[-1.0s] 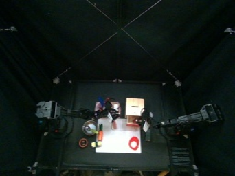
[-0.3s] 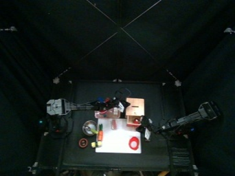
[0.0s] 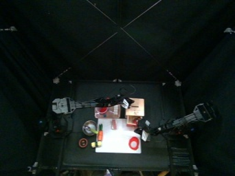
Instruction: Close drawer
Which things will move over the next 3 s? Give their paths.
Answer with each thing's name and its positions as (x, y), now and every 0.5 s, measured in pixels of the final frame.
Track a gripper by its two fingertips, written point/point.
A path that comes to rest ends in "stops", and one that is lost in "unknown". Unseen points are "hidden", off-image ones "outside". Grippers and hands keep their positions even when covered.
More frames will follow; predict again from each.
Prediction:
wooden drawer with red front: (134, 118) (134, 118) (134, 118) (134, 116) (134, 112) (134, 109) (134, 108)
left gripper: (133, 103)/(134, 101) (131, 100)/(132, 99) (131, 101)/(132, 100) (131, 101)/(132, 100) (131, 101)/(132, 100) (130, 100)/(132, 99) (129, 98)/(130, 98)
right gripper: (134, 132)/(134, 131) (132, 132)/(132, 131) (132, 129)/(132, 128) (132, 125)/(132, 124) (131, 120)/(132, 119) (131, 118)/(131, 117) (130, 118)/(130, 117)

